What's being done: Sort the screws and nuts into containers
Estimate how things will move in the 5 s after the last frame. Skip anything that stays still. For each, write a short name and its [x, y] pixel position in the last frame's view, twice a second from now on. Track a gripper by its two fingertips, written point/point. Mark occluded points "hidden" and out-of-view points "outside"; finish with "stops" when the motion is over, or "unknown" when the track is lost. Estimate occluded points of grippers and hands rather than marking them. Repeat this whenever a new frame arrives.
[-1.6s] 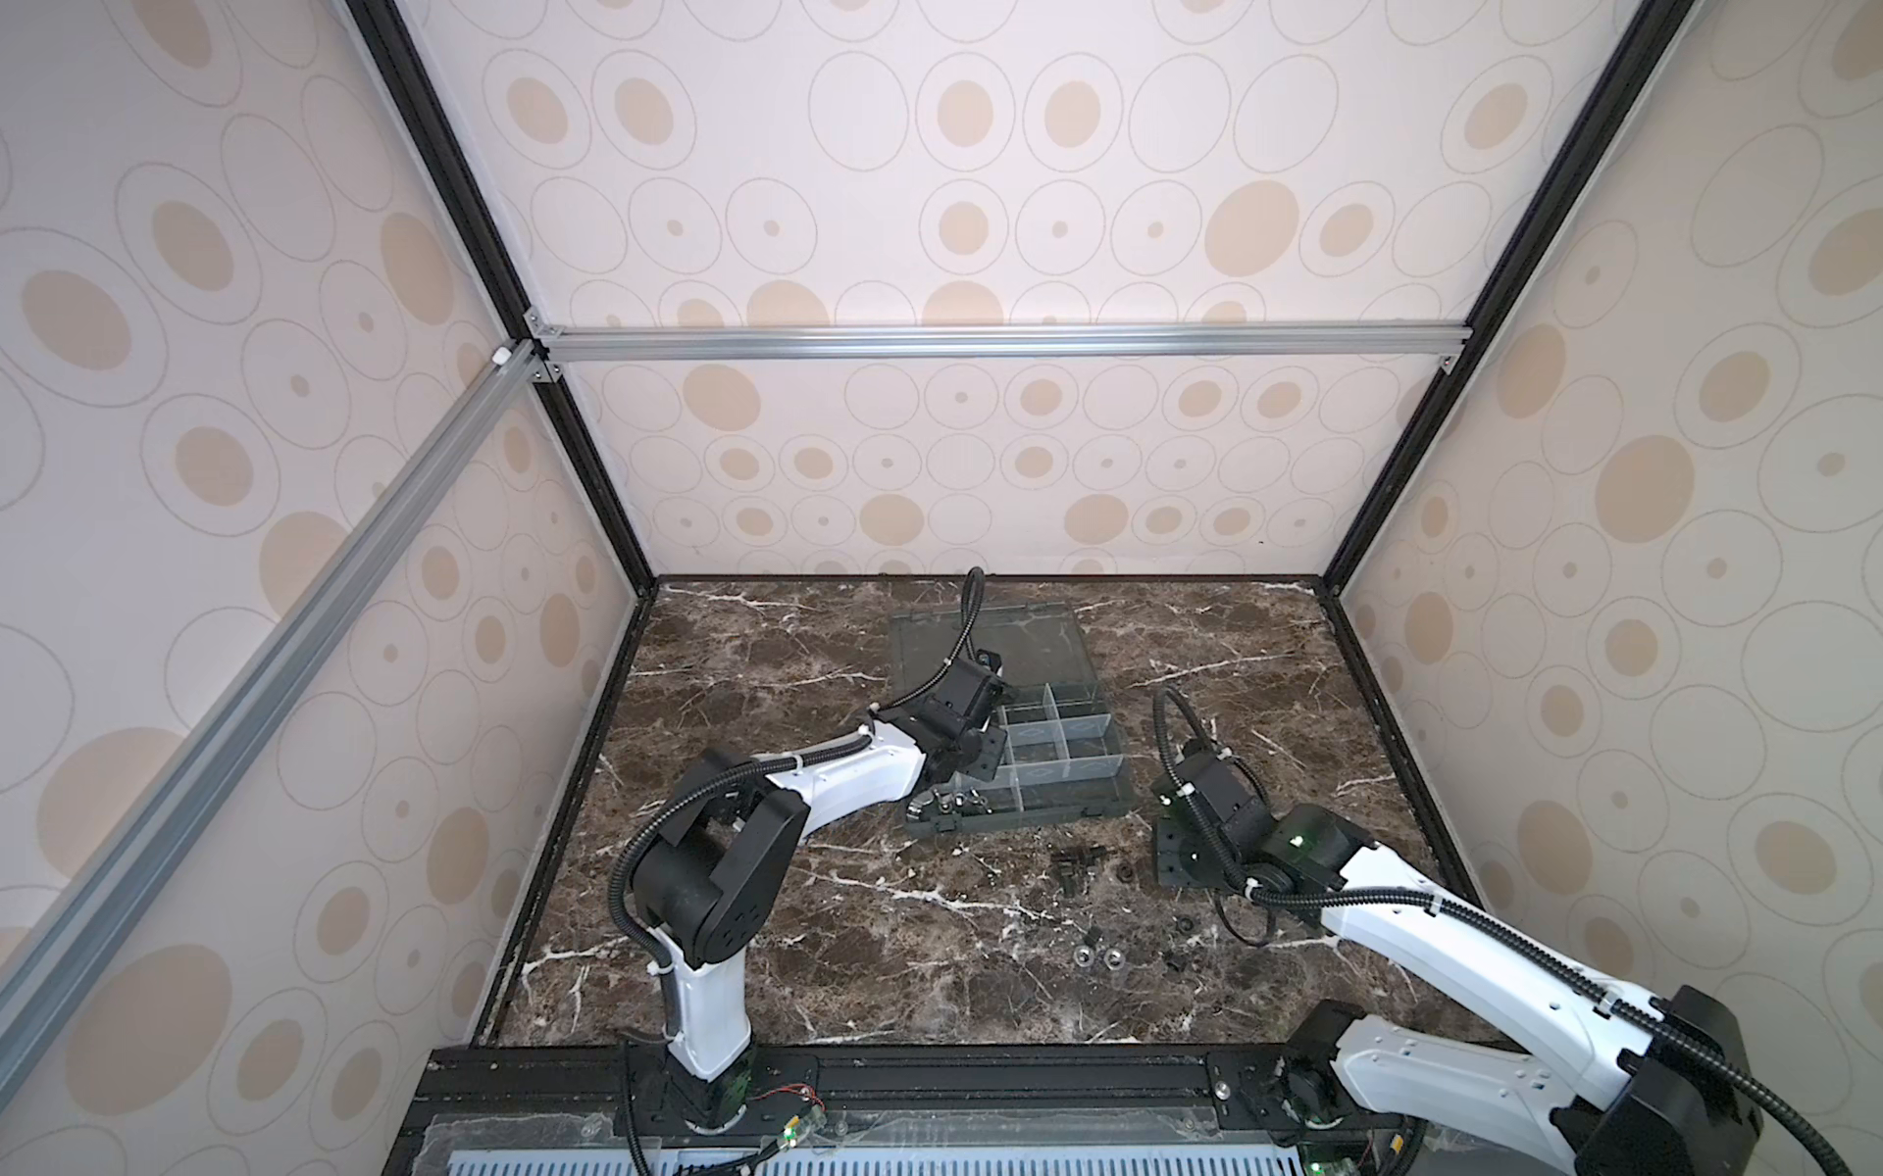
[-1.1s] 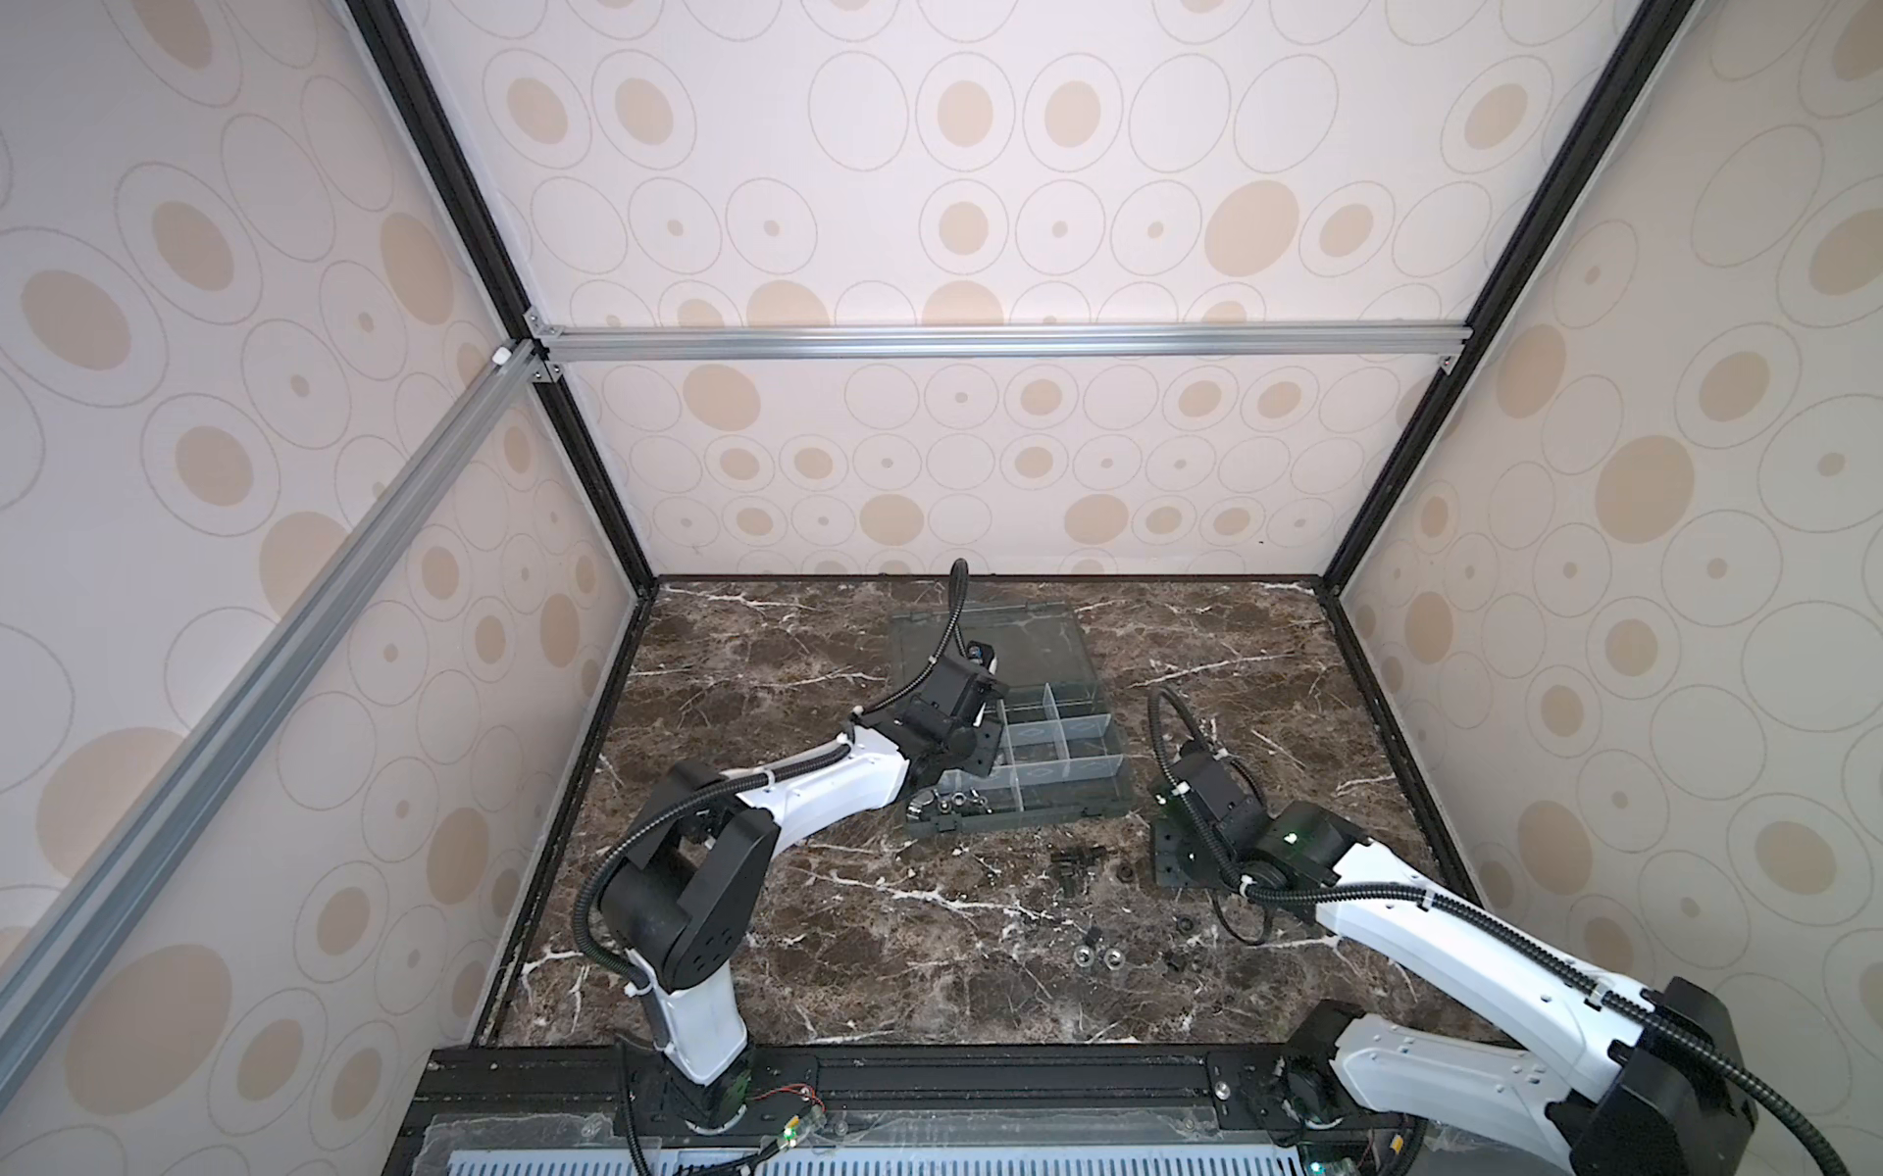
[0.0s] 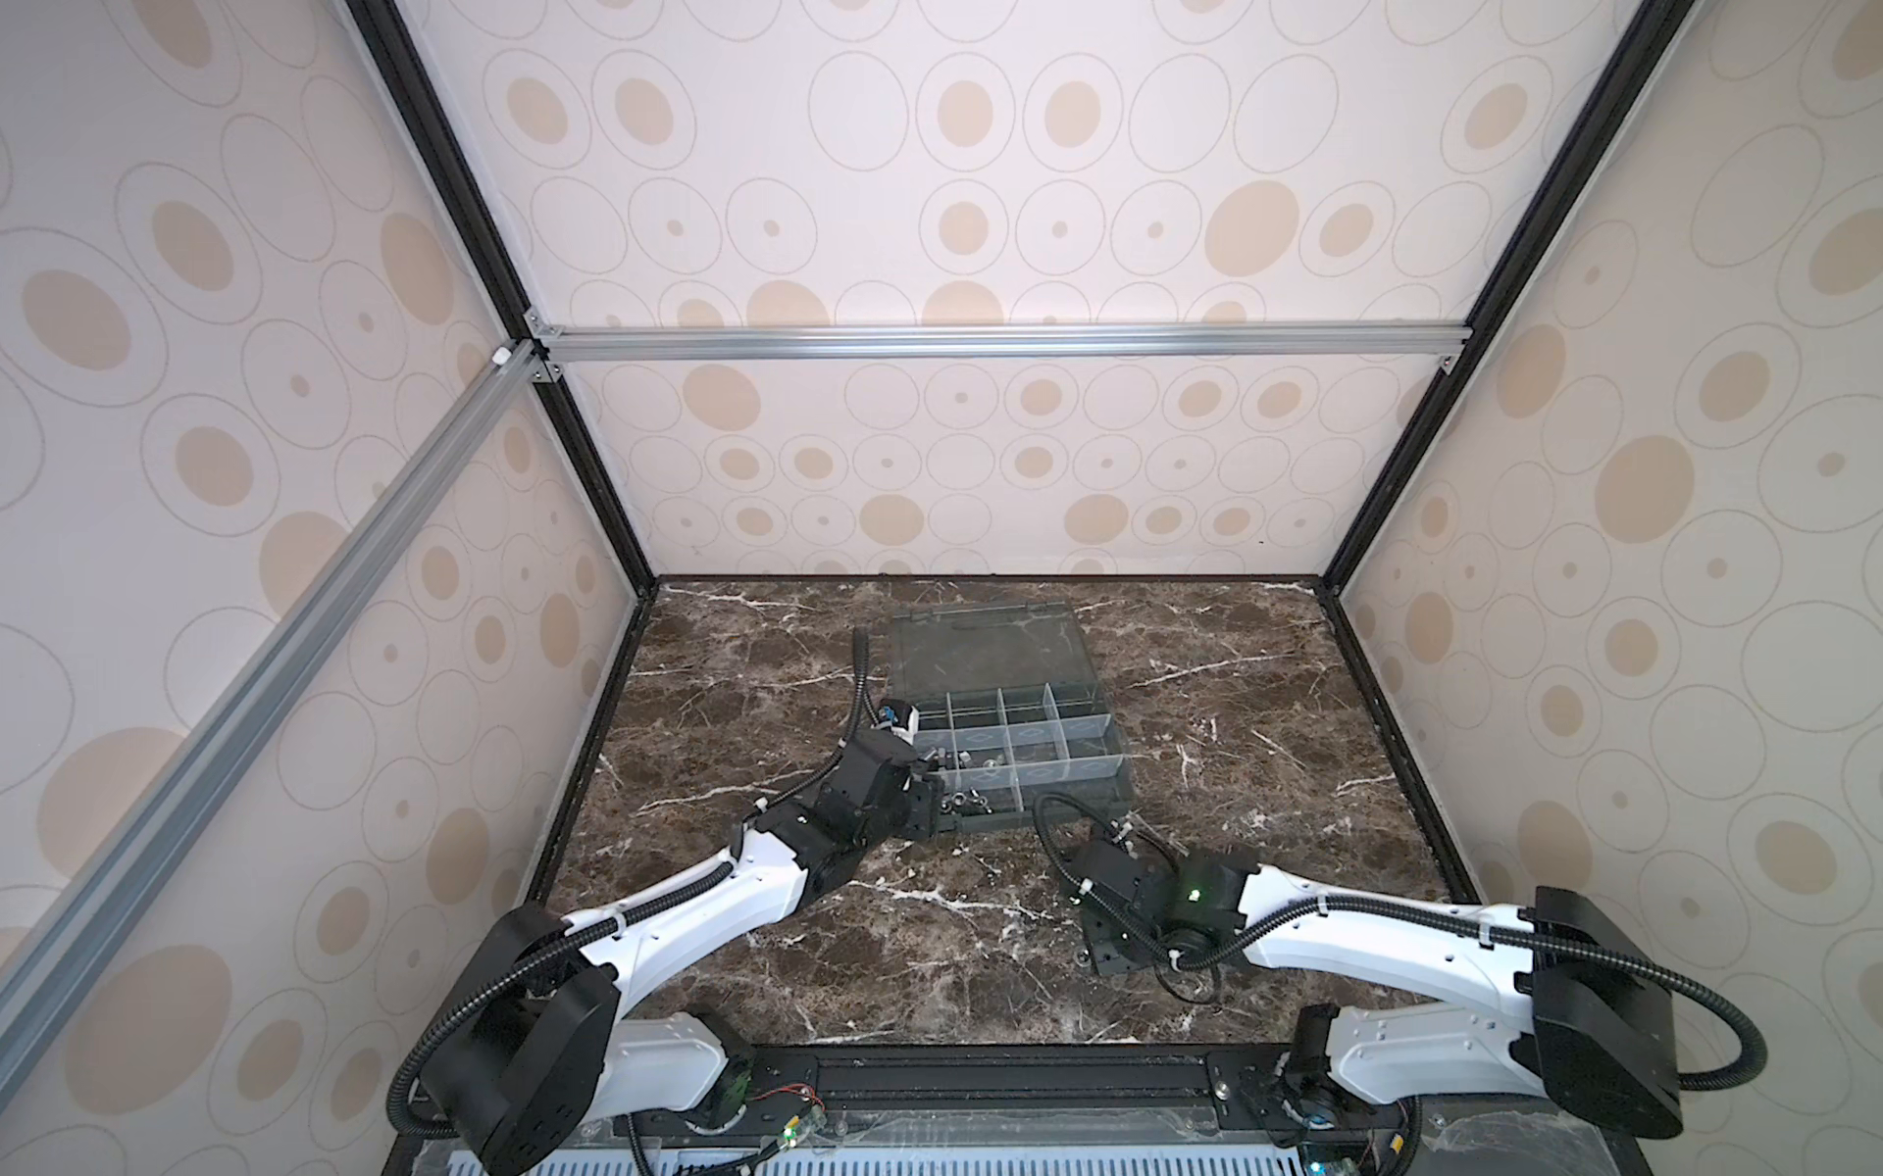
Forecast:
robot's right gripper: [1090, 943]/[1126, 935] [1070, 959]/[1105, 951] [1065, 959]/[1098, 950] [1058, 960]/[1091, 950] [1053, 960]/[1085, 950] [1052, 963]/[1084, 953] [1053, 962]/[1085, 952] [1061, 968]/[1093, 958] [1070, 970]/[1103, 962] [1073, 967]/[1097, 960] [1070, 962]/[1087, 957]

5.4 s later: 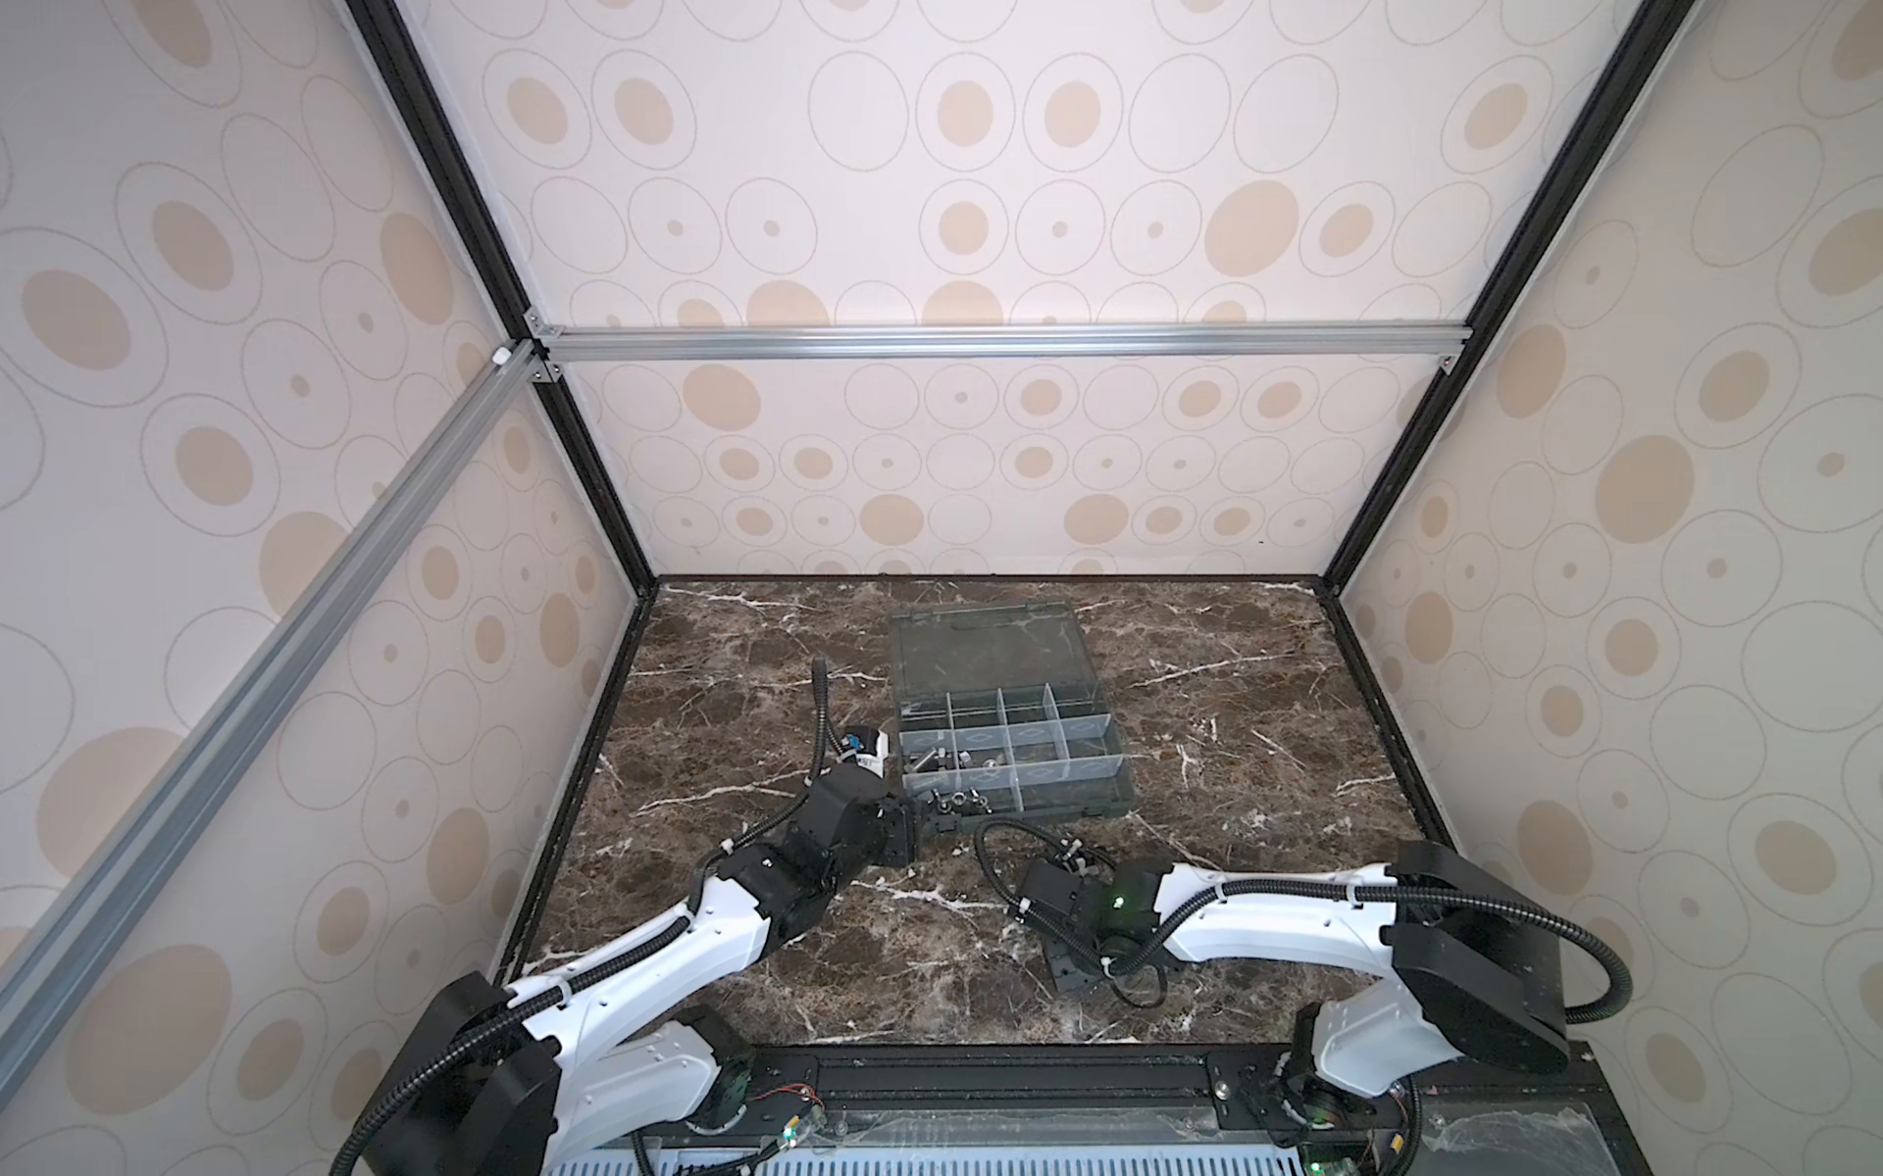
robot's left gripper: [882, 807]/[925, 806] [880, 805]/[924, 804] [878, 805]/[922, 804] [873, 807]/[917, 805] [870, 824]/[914, 822] [873, 830]/[916, 827] [877, 831]/[920, 828] [890, 834]/[930, 832] [958, 846]/[999, 853] [1044, 857]/[1087, 875] [1102, 886]/[1140, 913]
robot's right gripper: [1062, 962]/[1087, 954] [1054, 955]/[1071, 950] [1041, 940]/[1058, 933] [982, 777]/[998, 772] [974, 749]/[990, 745] [966, 754]/[994, 746] [991, 756]/[1020, 748] [1030, 773]/[1061, 764] [1085, 787]/[1118, 782] [1135, 803]/[1170, 802] [1169, 818]/[1207, 820]

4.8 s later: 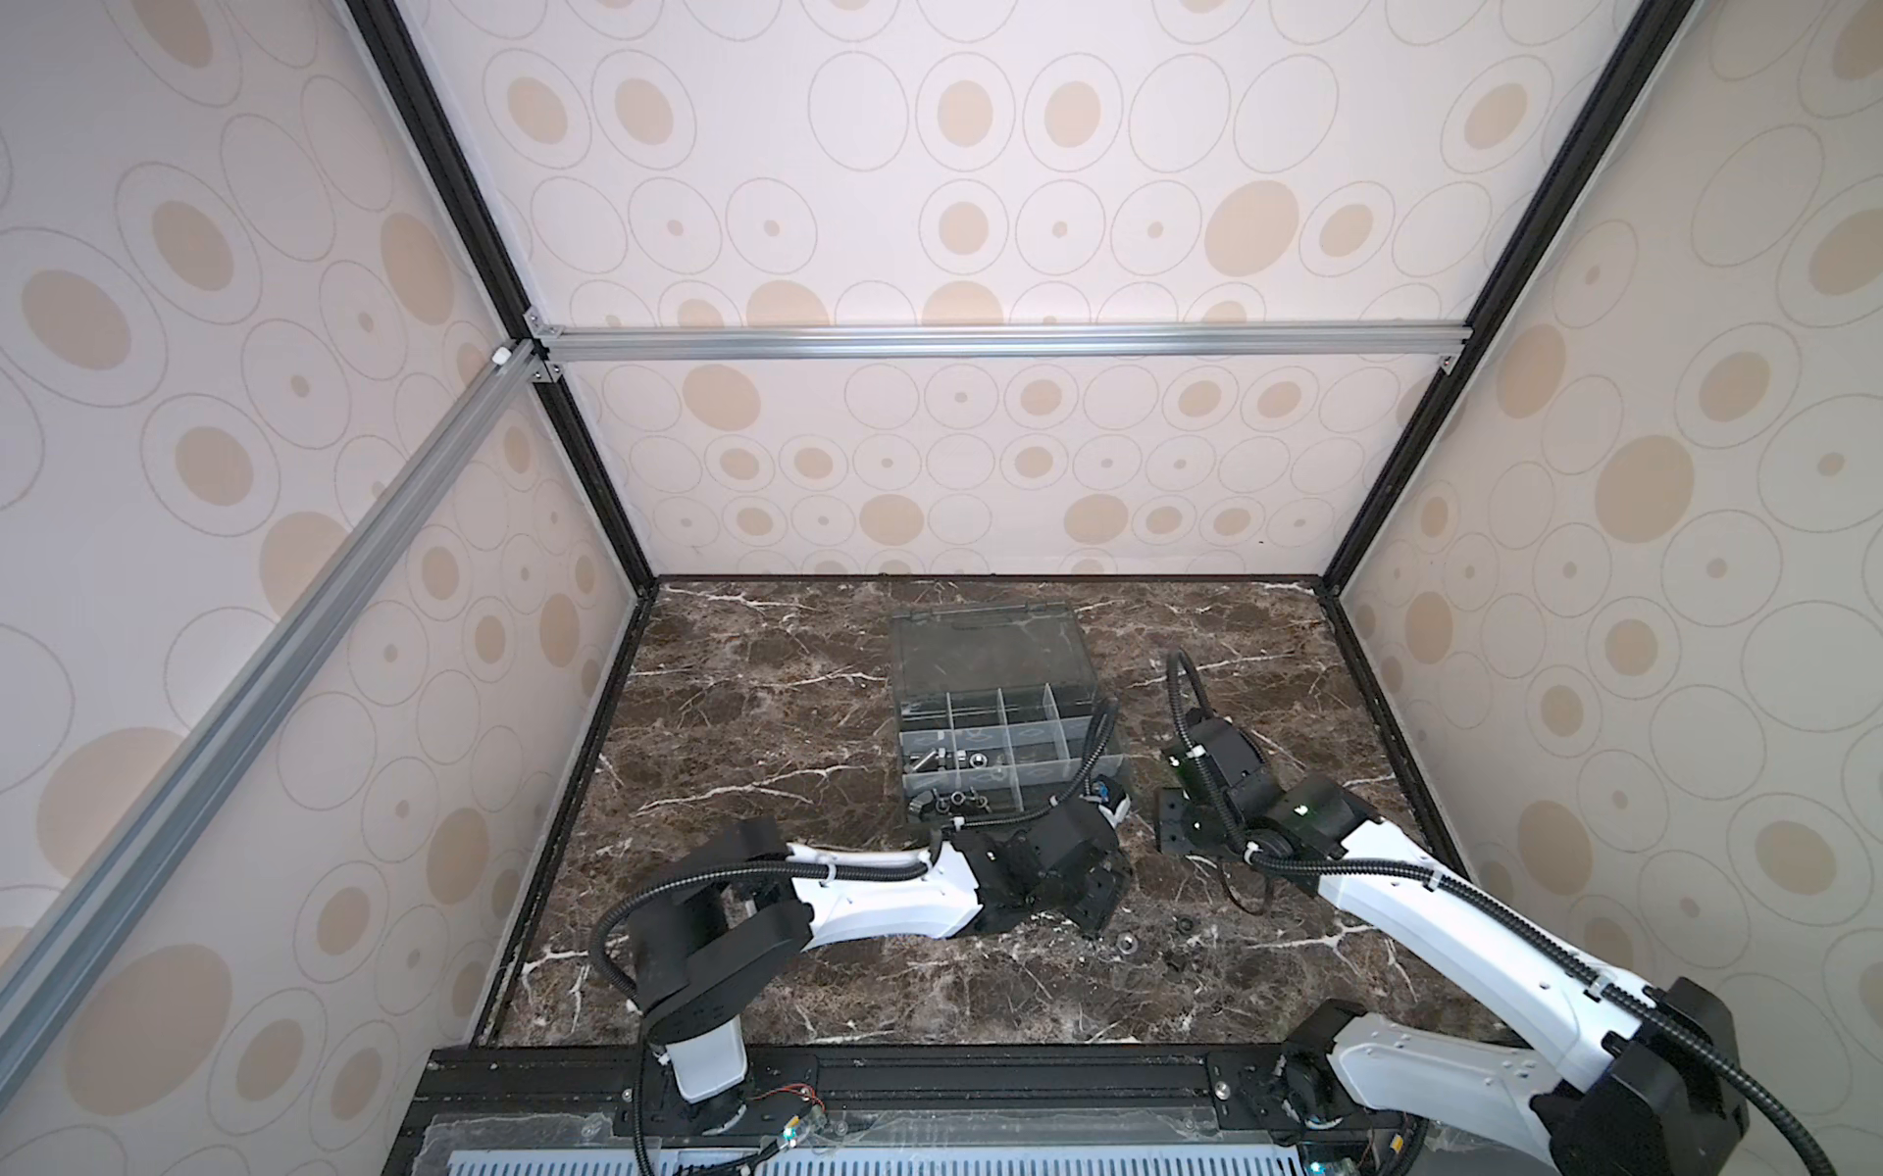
silver hex nut: [1127, 944] hidden hidden hidden hidden hidden hidden hidden hidden hidden [992, 756]
robot's left gripper: [1087, 867]/[1128, 891] [1109, 914]/[1143, 942] [1116, 929]/[1144, 955] [1123, 938]/[1142, 955] [1122, 936]/[1137, 950] [1115, 932]/[1132, 948] [1104, 929]/[1118, 942] [1039, 787]/[1055, 795] [960, 746]/[975, 750] [975, 736]/[998, 743] [964, 726]/[999, 735]
robot's right gripper: [1157, 815]/[1193, 815] [1175, 822]/[1213, 824] [1191, 822]/[1229, 826] [1202, 820]/[1241, 825] [1207, 822]/[1246, 828] [1211, 822]/[1250, 828] [1214, 822]/[1253, 828] [1214, 821]/[1253, 828] [1207, 824]/[1246, 831] stops

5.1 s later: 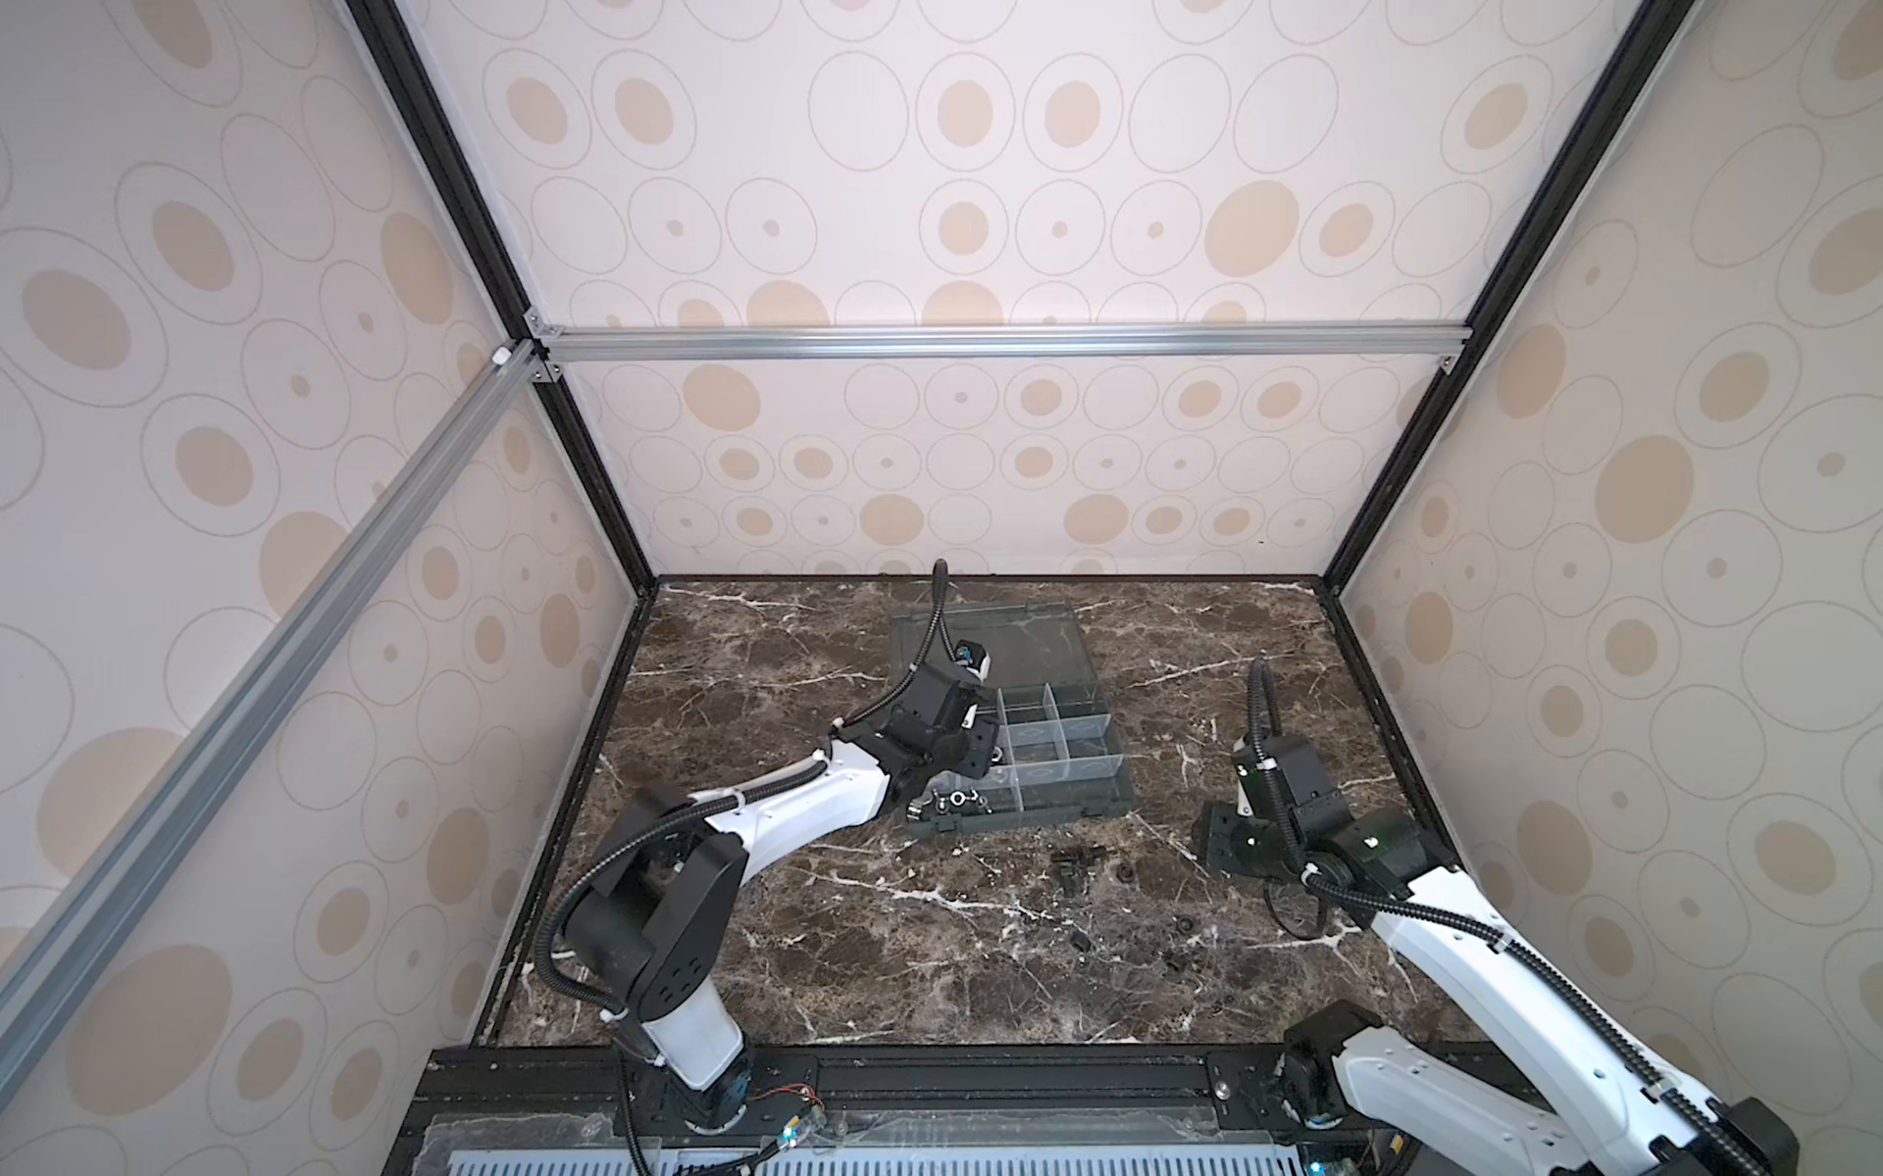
robot's left gripper: [958, 724]/[994, 733] [911, 754]/[950, 760] [880, 783]/[922, 786] [870, 799]/[912, 800] [868, 803]/[911, 803] [867, 807]/[910, 807] [867, 808]/[910, 808] [867, 808]/[910, 808] [867, 807]/[910, 807] [863, 810]/[906, 810] [860, 820]/[902, 818]
robot's right gripper: [1194, 830]/[1231, 837] [1169, 845]/[1205, 850] [1124, 861]/[1159, 862] [1099, 864]/[1132, 865] [1085, 869]/[1117, 869] [1080, 870]/[1107, 870] [1079, 872]/[1101, 871] [1076, 868]/[1093, 869] [1081, 864]/[1094, 864] [1038, 781]/[1051, 781] [978, 734]/[991, 733]

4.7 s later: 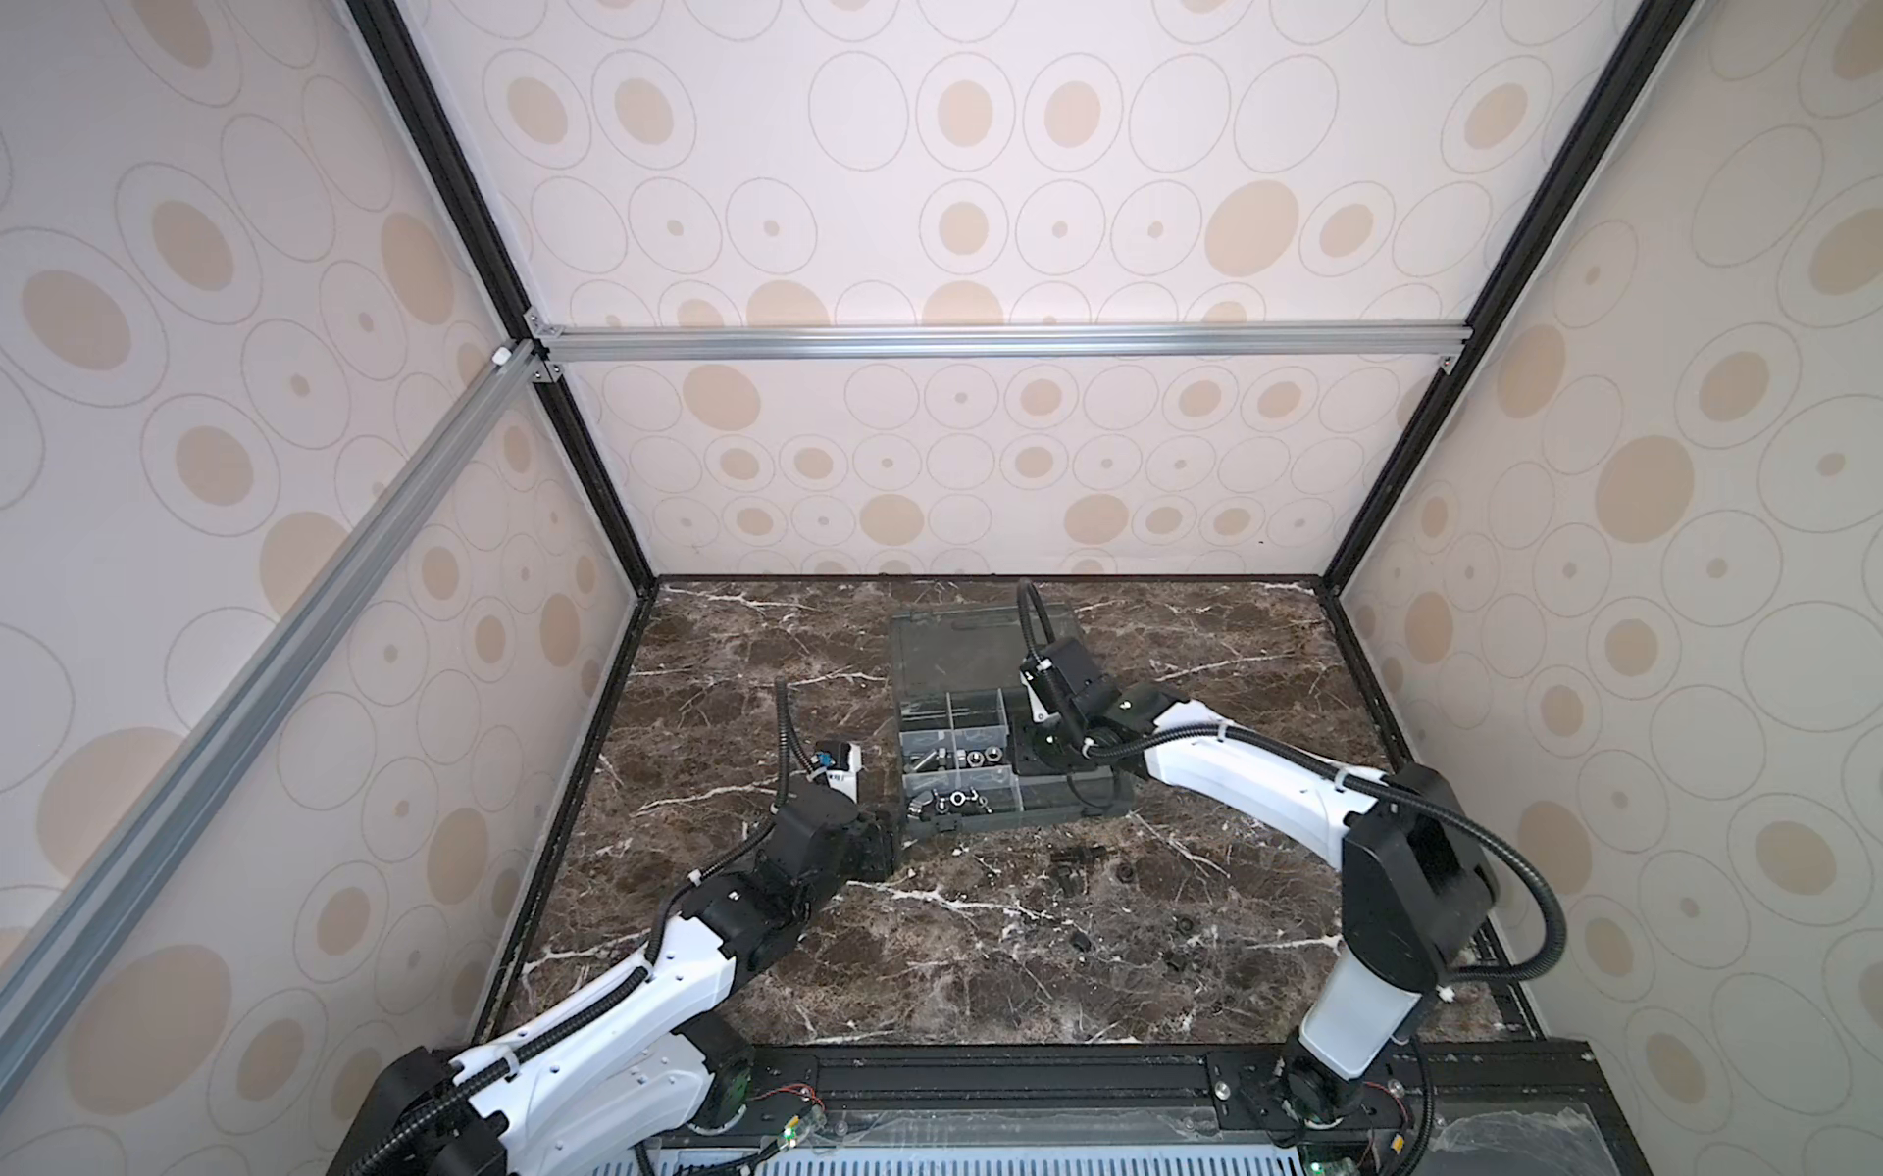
robot's right gripper: [1009, 753]/[1022, 753] [972, 739]/[984, 738] [966, 760]/[989, 757] [968, 757]/[992, 753] [991, 759]/[1016, 754] [1040, 784]/[1067, 779] [1063, 813]/[1091, 809] [1072, 870]/[1097, 865] [1062, 884]/[1079, 881] stops

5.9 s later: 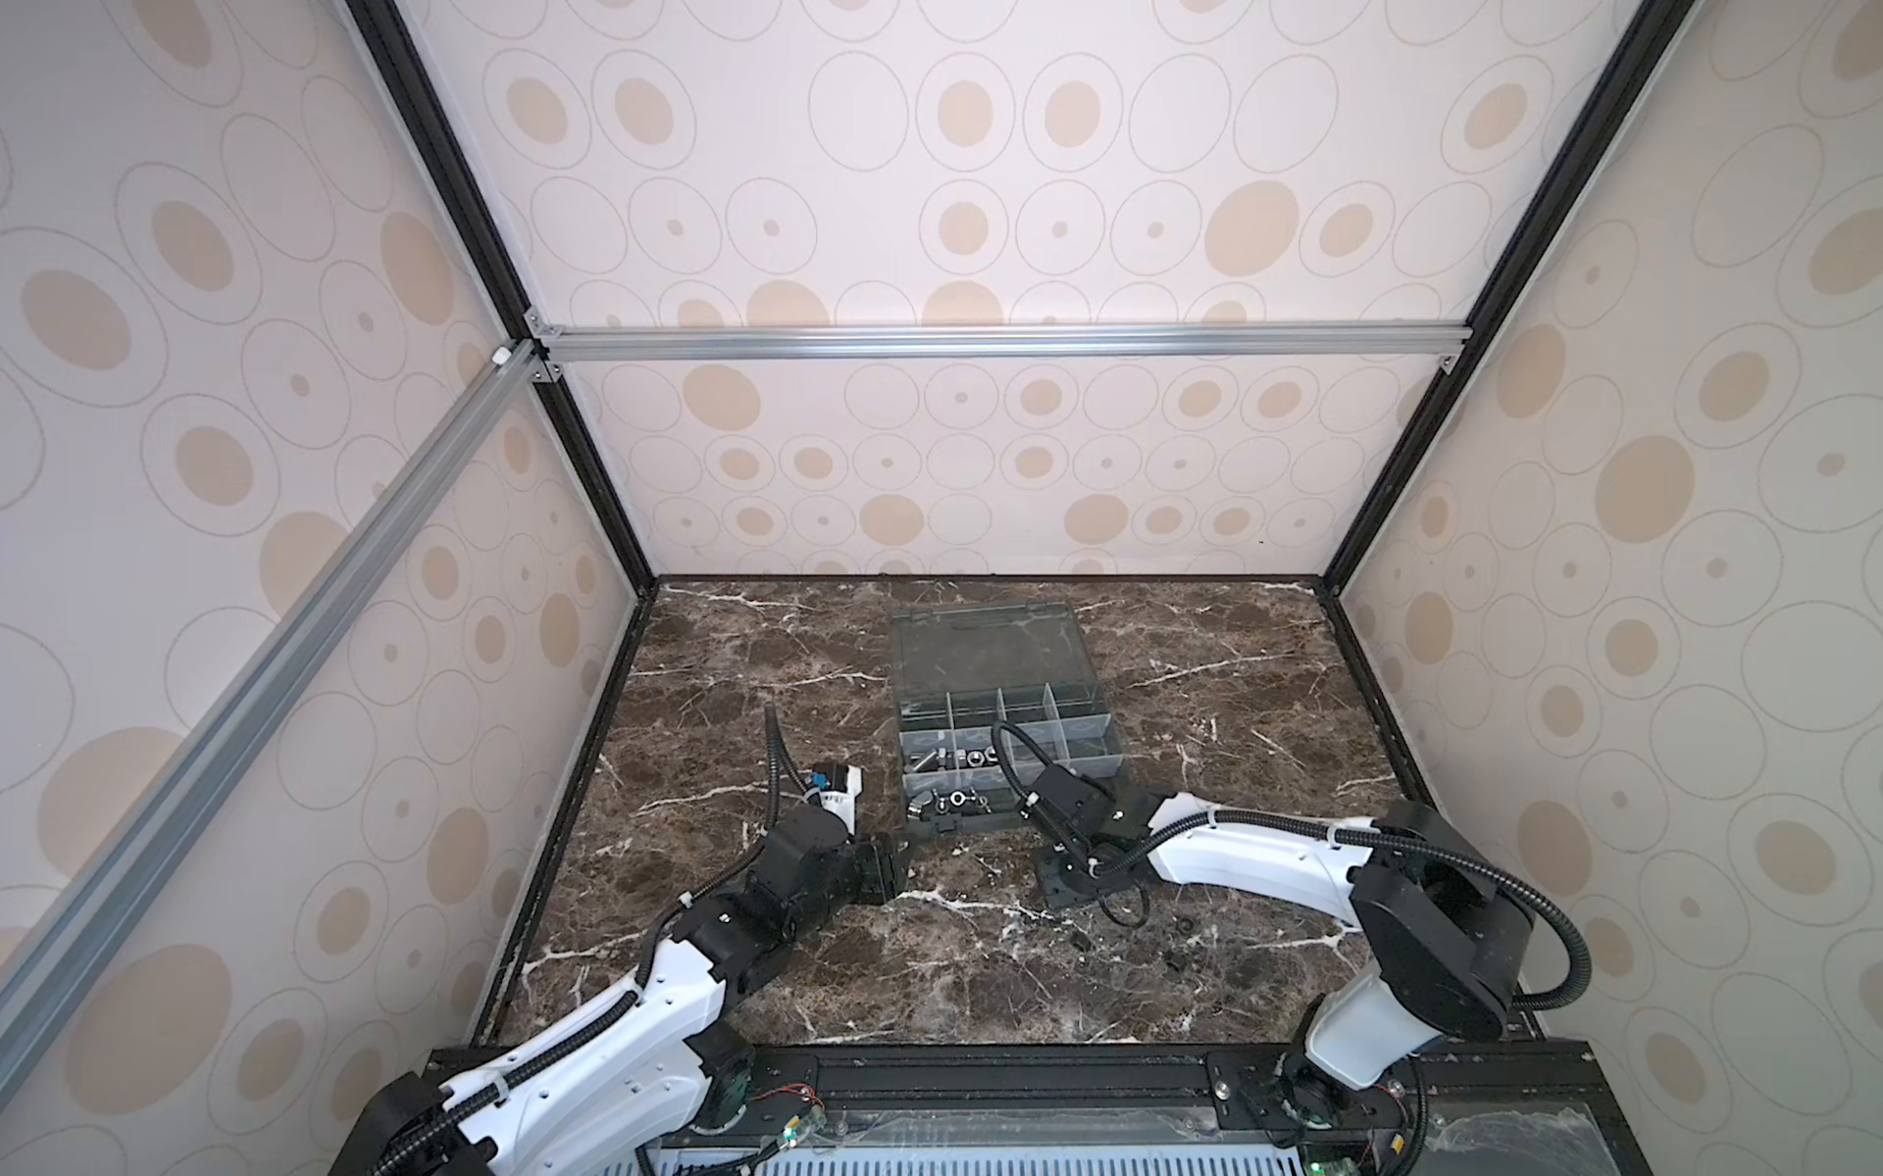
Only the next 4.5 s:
robot's right gripper: [1057, 884]/[1064, 883] [1056, 879]/[1062, 877] [1054, 874]/[1061, 873] [1044, 848]/[1050, 847] [1044, 784]/[1050, 783] [1030, 745]/[1036, 744] [1039, 746]/[1045, 745] [1057, 769]/[1063, 769] stops

